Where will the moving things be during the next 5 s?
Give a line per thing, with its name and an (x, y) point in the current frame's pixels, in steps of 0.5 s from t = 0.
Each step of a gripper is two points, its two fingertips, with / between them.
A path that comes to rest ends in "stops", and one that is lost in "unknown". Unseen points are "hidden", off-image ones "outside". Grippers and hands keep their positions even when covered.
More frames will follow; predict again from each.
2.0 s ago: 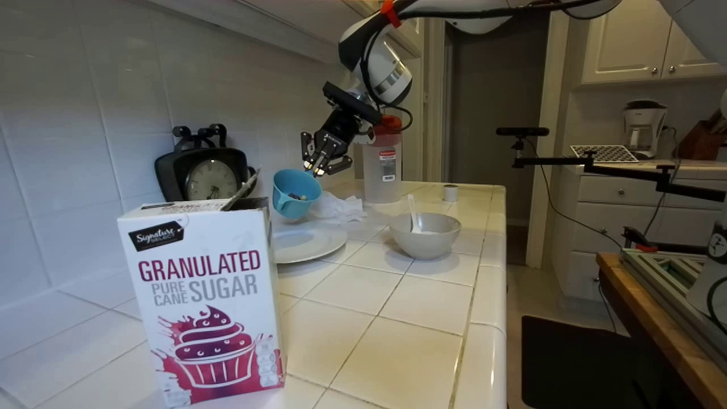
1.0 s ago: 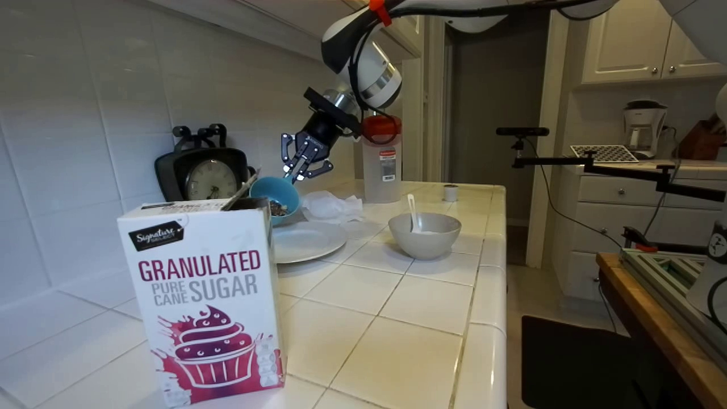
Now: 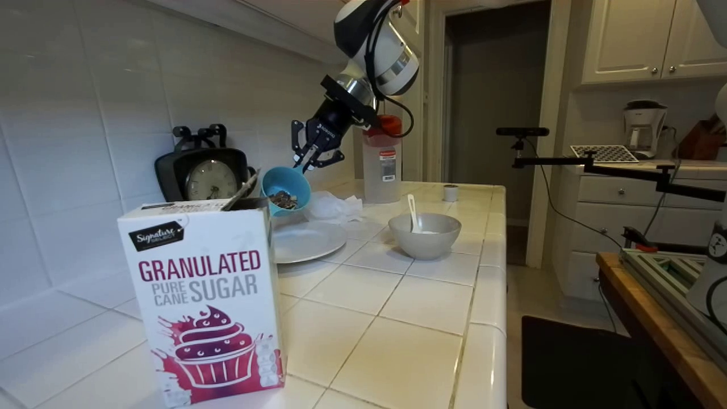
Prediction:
trail mix: (283, 201) (290, 202) (290, 202) (289, 203) (272, 202) (271, 200) (280, 201) (280, 206) (280, 204) (277, 207) (283, 220)
gripper: (297, 177)/(292, 174) (304, 178)/(299, 175) (304, 178)/(299, 175) (304, 179)/(299, 176) (286, 174)/(282, 171) (282, 169)/(278, 166) (298, 173)/(293, 170) (294, 177)/(290, 173) (295, 173)/(290, 170) (289, 175)/(284, 172) (289, 158)/(284, 155)

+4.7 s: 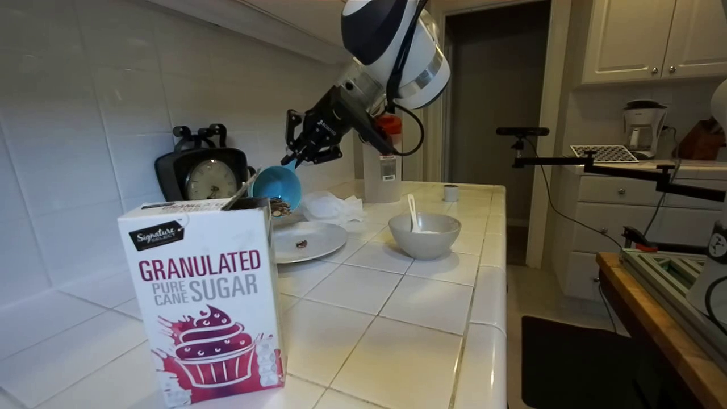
blue measuring cup: (275, 191) (281, 184) (291, 182) (294, 182) (292, 184) (305, 184) (321, 183) (330, 185) (343, 182) (346, 186) (347, 188)
trail mix: (276, 208) (289, 230) (299, 242) stops
gripper: (287, 167)/(282, 164) (293, 155)/(288, 152) (305, 157)/(300, 155) (306, 155)/(302, 152) (304, 157)/(300, 155) (320, 165)/(316, 162) (339, 171)/(335, 168) (342, 172)/(339, 169) (362, 176)/(359, 173) (365, 182)/(362, 179) (367, 185)/(364, 182)

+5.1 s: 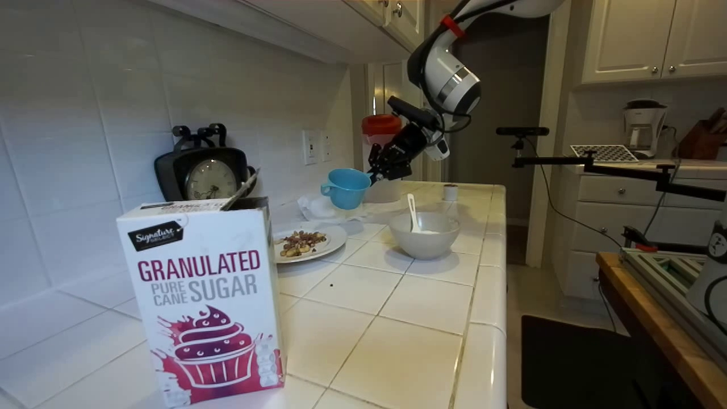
blue measuring cup: (348, 189) (363, 196) (375, 203) (381, 209) (381, 209) (383, 207) stops
gripper: (368, 185)/(365, 183) (384, 193)/(381, 191) (397, 200)/(394, 199) (402, 206)/(399, 205) (401, 205)/(398, 205) (405, 203)/(402, 202) (406, 199)/(403, 198) (406, 201)/(403, 200) (407, 204)/(404, 203) (413, 204)/(399, 201) (419, 189)/(394, 183)

